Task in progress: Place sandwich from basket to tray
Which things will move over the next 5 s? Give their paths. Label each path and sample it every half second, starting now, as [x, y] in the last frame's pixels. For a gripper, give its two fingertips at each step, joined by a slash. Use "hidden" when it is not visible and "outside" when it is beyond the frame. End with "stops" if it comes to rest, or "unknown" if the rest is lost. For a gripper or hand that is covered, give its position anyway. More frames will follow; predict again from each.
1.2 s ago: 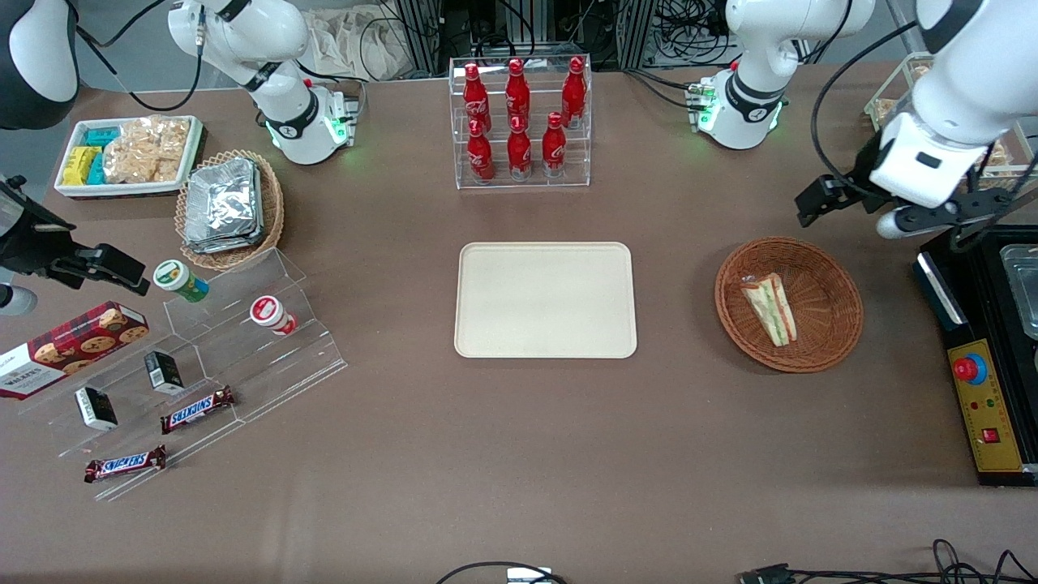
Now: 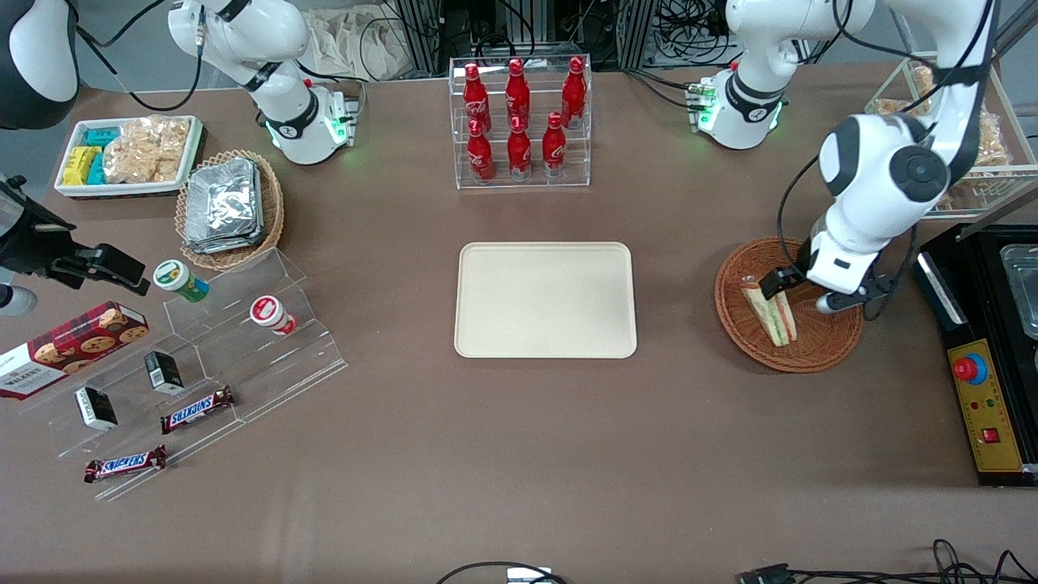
wrapped triangular sandwich: [769, 308] [768, 310] [768, 310] [813, 261] [824, 229] [667, 230] [631, 289] [607, 313] stops
right gripper: [759, 290]/[780, 284] [752, 302]/[775, 295] [754, 304]/[776, 297] [804, 252]/[822, 242] [811, 211]/[830, 201] [651, 221]/[683, 220] [616, 289]/[644, 289] [594, 316]/[620, 316] [596, 302]/[626, 302] [599, 287]/[632, 288] [602, 273]/[639, 274]

